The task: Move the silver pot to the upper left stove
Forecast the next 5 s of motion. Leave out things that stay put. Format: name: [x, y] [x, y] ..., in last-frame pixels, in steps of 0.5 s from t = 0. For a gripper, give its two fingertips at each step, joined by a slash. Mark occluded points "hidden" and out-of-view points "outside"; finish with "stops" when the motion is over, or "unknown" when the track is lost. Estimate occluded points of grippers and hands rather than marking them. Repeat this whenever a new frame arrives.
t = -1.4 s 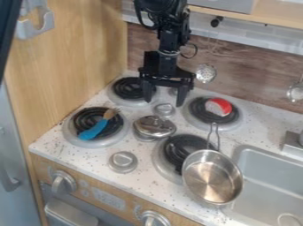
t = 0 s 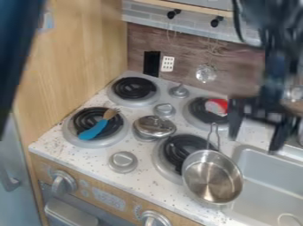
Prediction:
silver pot: [213, 176] [213, 176] [213, 176] [216, 177] [217, 167] [221, 136] [184, 128] [148, 119] [139, 111] [137, 103] [136, 99]
black robot gripper: [232, 139]/[272, 152] [227, 167]/[264, 182] [226, 192]/[255, 204] [236, 196]/[244, 202] [238, 185]/[247, 191] [244, 151]/[254, 155] [206, 139]/[215, 142] [168, 127]/[176, 129] [159, 117]/[166, 119] [157, 109]/[163, 110] [153, 103]/[162, 104]

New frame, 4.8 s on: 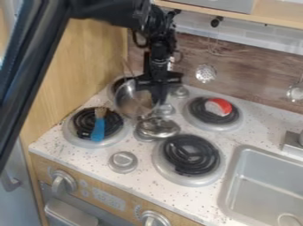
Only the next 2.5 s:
black robot gripper: [155, 103]/[162, 105] [150, 102]/[163, 103] [145, 100]/[163, 101] [140, 98]/[164, 99] [136, 98]/[164, 99] [133, 97]/[163, 100]

